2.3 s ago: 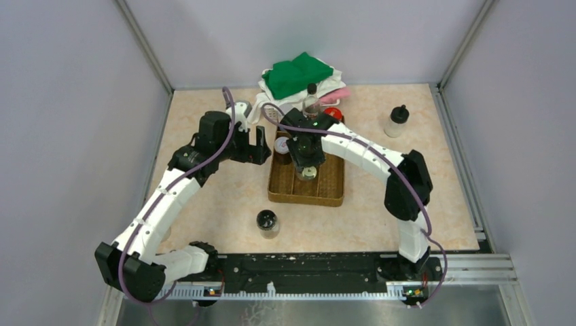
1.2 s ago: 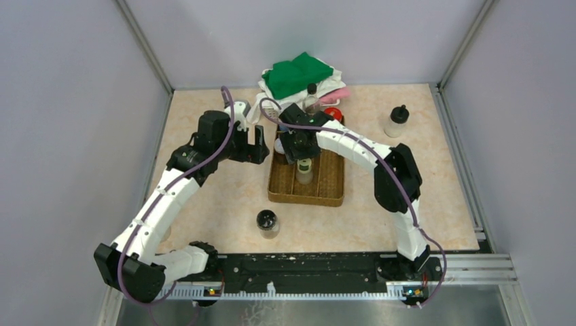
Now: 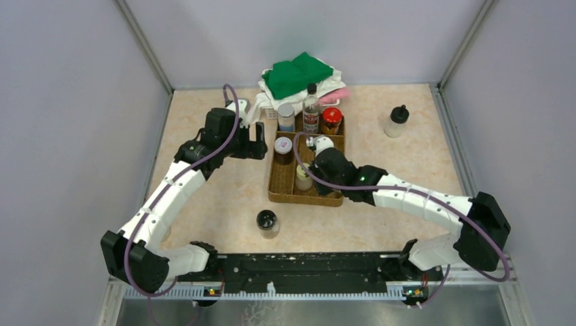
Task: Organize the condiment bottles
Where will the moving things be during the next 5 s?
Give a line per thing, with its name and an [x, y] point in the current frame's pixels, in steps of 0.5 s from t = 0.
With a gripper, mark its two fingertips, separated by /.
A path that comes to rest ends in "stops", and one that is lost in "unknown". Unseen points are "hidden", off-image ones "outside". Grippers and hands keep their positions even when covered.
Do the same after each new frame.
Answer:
yellow-capped spice bottle: [304, 176] hidden hidden [304, 178] hidden hidden hidden hidden hidden [309, 152] [309, 152]
robot's right gripper: [314, 183]/[315, 182] [303, 197]/[304, 196] [297, 198]/[298, 197] [294, 178]/[295, 178] [300, 173]/[301, 172] [302, 179]/[303, 178] [305, 184]/[306, 184] [308, 176]/[309, 175] [311, 165]/[312, 165] [304, 166]/[319, 159] [364, 144]/[386, 146]

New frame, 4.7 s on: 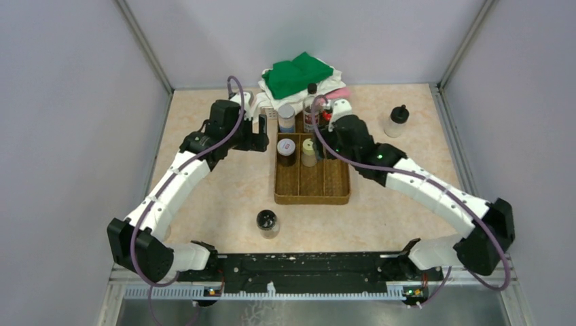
bottle with black spout cap: [396, 122] [396, 122] hidden hidden hidden hidden hidden [375, 120] [349, 137] [337, 147] hidden
robot's right gripper: [315, 145]/[335, 138] [385, 149]/[410, 155] [386, 134]/[410, 141] [380, 117]/[403, 122] [384, 116]/[407, 121] [384, 116]/[406, 121] [387, 113]/[403, 117] [371, 114]/[388, 116] [341, 127]/[359, 126] [334, 141]/[351, 144] [331, 140]/[348, 143]

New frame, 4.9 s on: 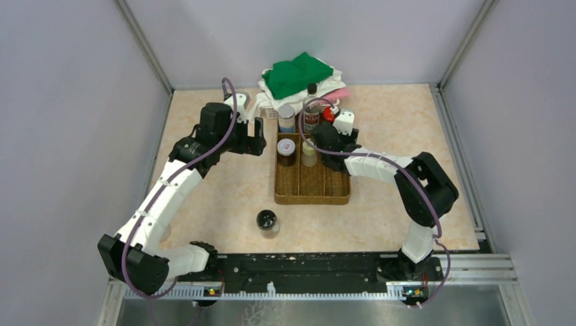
robot's left gripper: [239, 138]/[265, 143] [239, 140]/[265, 144] [239, 140]/[264, 144] [227, 125]/[255, 128] [211, 139]/[240, 137] [187, 167]/[213, 153] [163, 174]/[185, 153] [161, 178]/[182, 157] [163, 178]/[185, 157] [168, 177]/[190, 158] [192, 161]/[218, 150]
robot's right gripper: [332, 139]/[349, 143] [330, 141]/[347, 144] [330, 138]/[352, 143] [326, 151]/[349, 150] [303, 205]/[321, 192] [279, 225]/[294, 208] [262, 226]/[277, 207] [255, 232]/[268, 212] [255, 232]/[266, 216] [257, 225]/[270, 210] [259, 197]/[275, 183]

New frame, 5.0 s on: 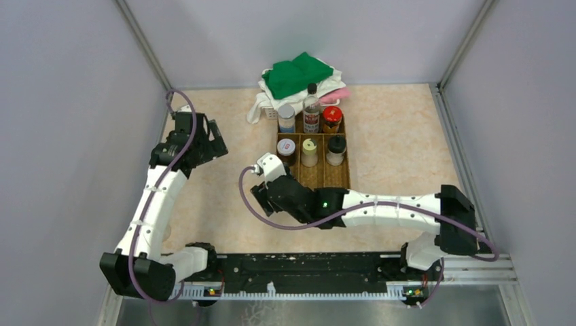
robot's left gripper: [194, 159]/[221, 149] [212, 157]/[238, 152] [224, 158]/[248, 155] [228, 158]/[251, 156] [227, 158]/[251, 155] [222, 163]/[246, 158] [198, 167]/[223, 155] [185, 190]/[202, 169] [184, 190]/[192, 168] [192, 155]/[213, 139] [145, 178]/[163, 155]
robot's right gripper: [261, 195]/[278, 181] [319, 167]/[339, 161] [327, 170]/[347, 164] [333, 168]/[352, 165] [327, 174]/[345, 171] [325, 174]/[347, 170] [326, 165]/[350, 160] [308, 175]/[327, 166] [301, 180]/[319, 169] [298, 180]/[315, 169] [296, 183]/[313, 172]

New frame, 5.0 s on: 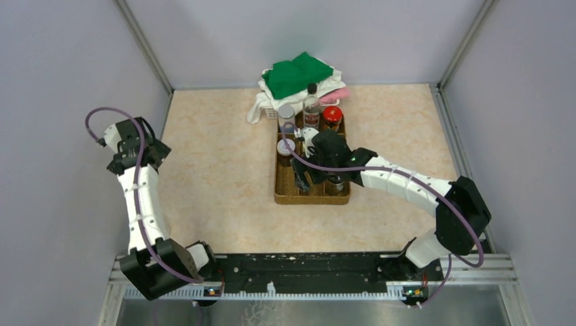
black-capped bottle of white powder: [159, 228] [159, 228] [159, 228] hidden hidden hidden hidden hidden [222, 168] [249, 163] [254, 159]
robot's left gripper: [142, 179]/[160, 156] [142, 213]/[156, 189] [140, 231]/[150, 205] [142, 236]/[151, 211] [141, 232]/[152, 208] [143, 229]/[155, 207] [145, 219]/[155, 202] [163, 193]/[176, 179] [218, 161]/[234, 154] [237, 162]/[254, 159] [248, 146]/[265, 144]
robot's right gripper: [296, 184]/[312, 173] [290, 192]/[306, 179] [291, 194]/[306, 182] [291, 195]/[307, 183] [292, 195]/[307, 183] [292, 195]/[308, 183] [293, 194]/[309, 183] [295, 191]/[312, 181] [311, 166]/[330, 158] [323, 159]/[344, 154] [326, 159]/[347, 154]

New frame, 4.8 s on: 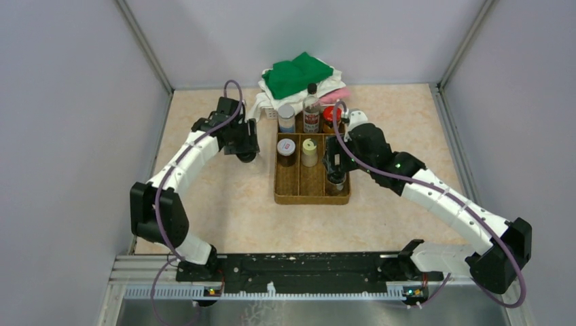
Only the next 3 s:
black-capped bottle of white powder: [249, 158] [263, 162] [276, 166] [285, 170] stops
robot's left gripper: [241, 152]/[259, 150] [267, 150]/[284, 151] [274, 155]/[292, 158] [275, 160]/[293, 164] [277, 161]/[294, 165] [277, 162]/[294, 166] [272, 160]/[296, 166]
robot's right gripper: [324, 159]/[345, 154] [329, 158]/[351, 154] [335, 159]/[357, 156] [346, 159]/[370, 158] stops

